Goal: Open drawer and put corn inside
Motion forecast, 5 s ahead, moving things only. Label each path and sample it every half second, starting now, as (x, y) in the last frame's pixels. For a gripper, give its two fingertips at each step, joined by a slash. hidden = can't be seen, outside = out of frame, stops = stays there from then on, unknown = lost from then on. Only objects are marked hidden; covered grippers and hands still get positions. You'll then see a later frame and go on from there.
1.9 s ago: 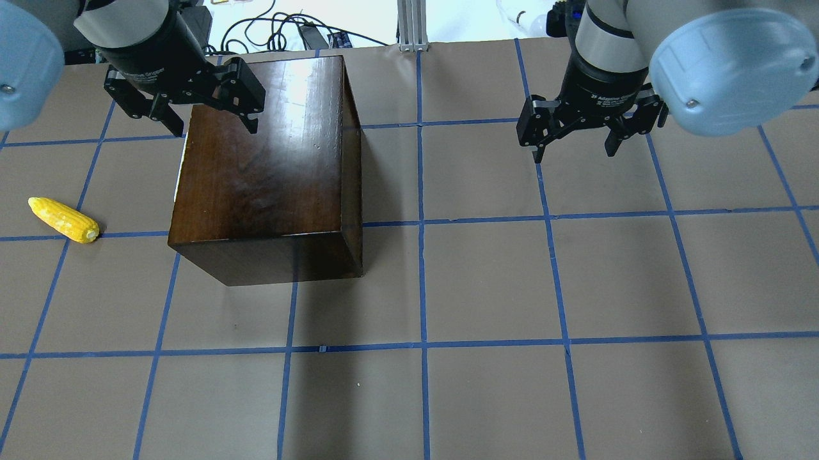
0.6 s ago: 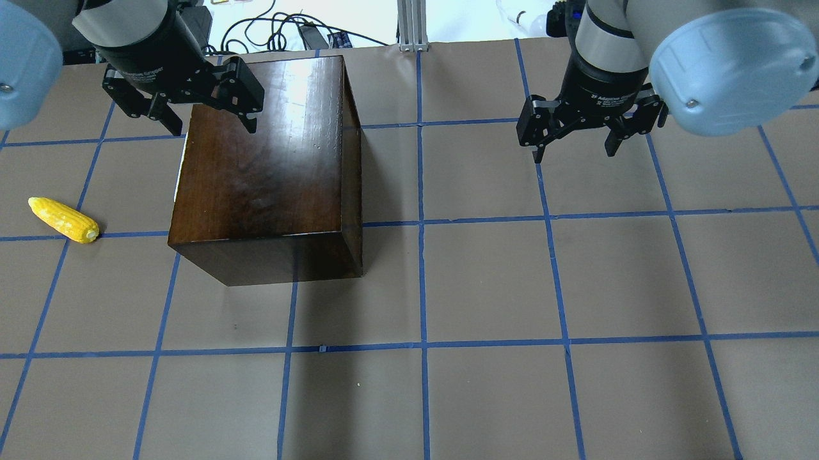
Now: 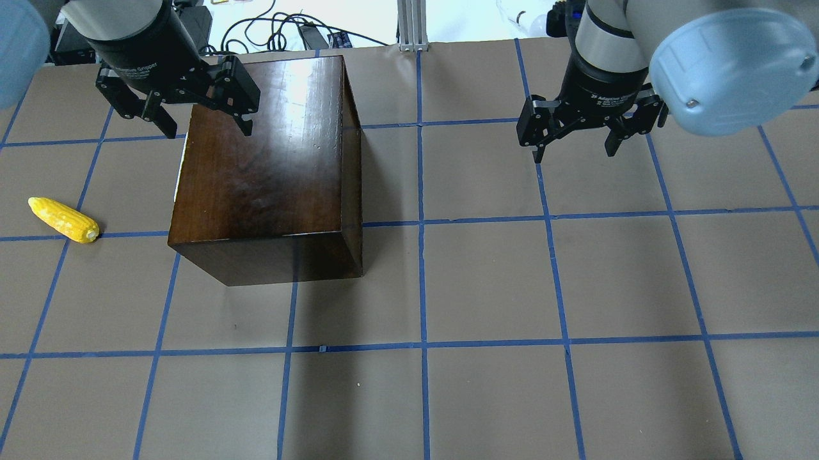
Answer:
robot's left gripper: (177, 133)/(246, 129) (165, 128)/(234, 122) (124, 131)/(192, 124) (67, 143)/(127, 140) (67, 157)/(115, 157) (96, 164)/(136, 165) (115, 169)/(152, 166) (133, 173)/(171, 164) (143, 176)/(180, 165) (149, 176)/(184, 165) (153, 176)/(188, 165)

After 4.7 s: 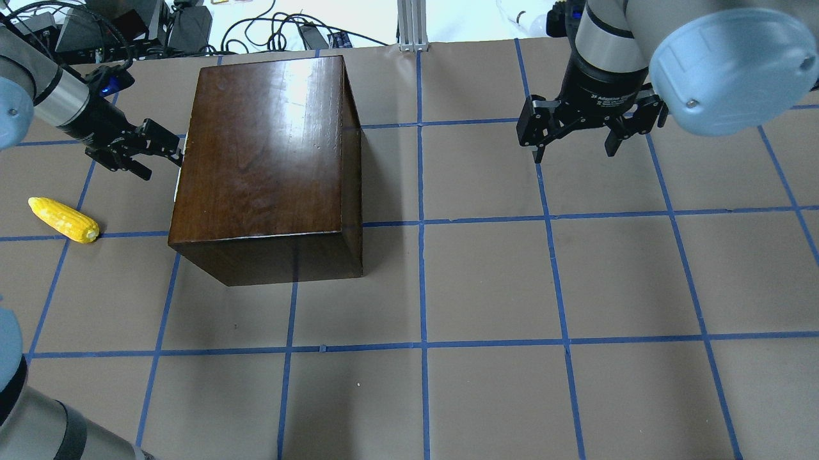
wooden drawer with white handle: (250, 171) (249, 171) (248, 171) (241, 171) (233, 172) (225, 172) (202, 175) (196, 175) stops
robot's left gripper: (152, 176)/(187, 165) (155, 177)/(190, 166) (153, 174)/(187, 164) (146, 172)/(181, 162) (137, 174)/(172, 163) (119, 178)/(154, 166) (103, 183)/(138, 170) (97, 185)/(131, 171) (81, 183)/(118, 170) (42, 185)/(82, 181) (28, 194)/(62, 200)

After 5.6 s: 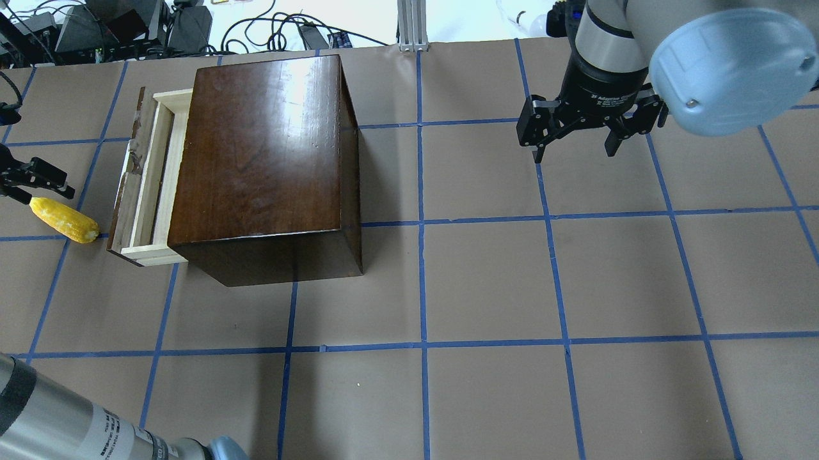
yellow corn cob: (64, 220) (65, 220) (66, 221) (64, 222) (61, 223) (61, 217) (57, 199) (54, 175) (62, 153) (80, 140) (113, 146)
robot's left gripper: (31, 200)/(71, 195) (25, 220)/(67, 205) (37, 229)/(76, 211) (45, 227)/(77, 213) (55, 223)/(73, 216) (54, 220)/(72, 212) (51, 204)/(65, 199) (44, 183)/(56, 180) (53, 152)/(65, 152) (96, 141)/(107, 143) (128, 149)/(139, 151)

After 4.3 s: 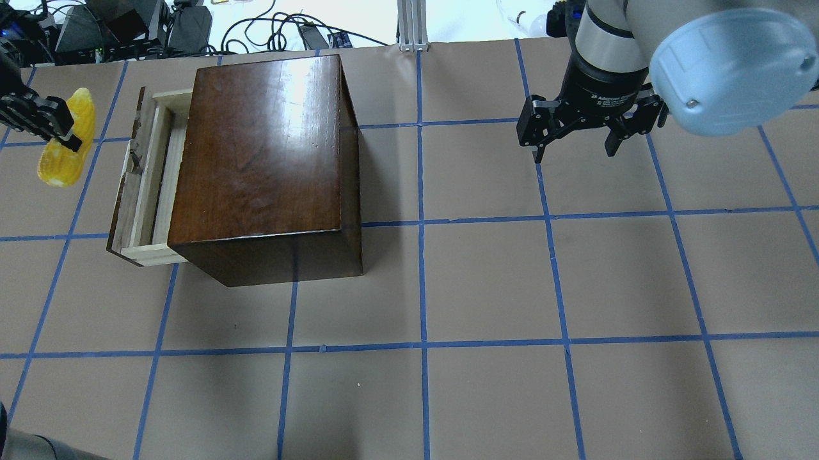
yellow corn cob: (68, 138) (101, 144) (134, 149) hidden hidden hidden hidden hidden hidden hidden hidden
robot's left gripper: (78, 144)/(90, 146) (120, 144)/(132, 147) (135, 155)/(146, 157) (141, 164)/(152, 165) (137, 163)/(155, 165) (123, 156)/(157, 161) (104, 141)/(146, 148) (77, 122)/(127, 129) (102, 110)/(160, 111) (174, 120)/(239, 118) (191, 134)/(259, 131)

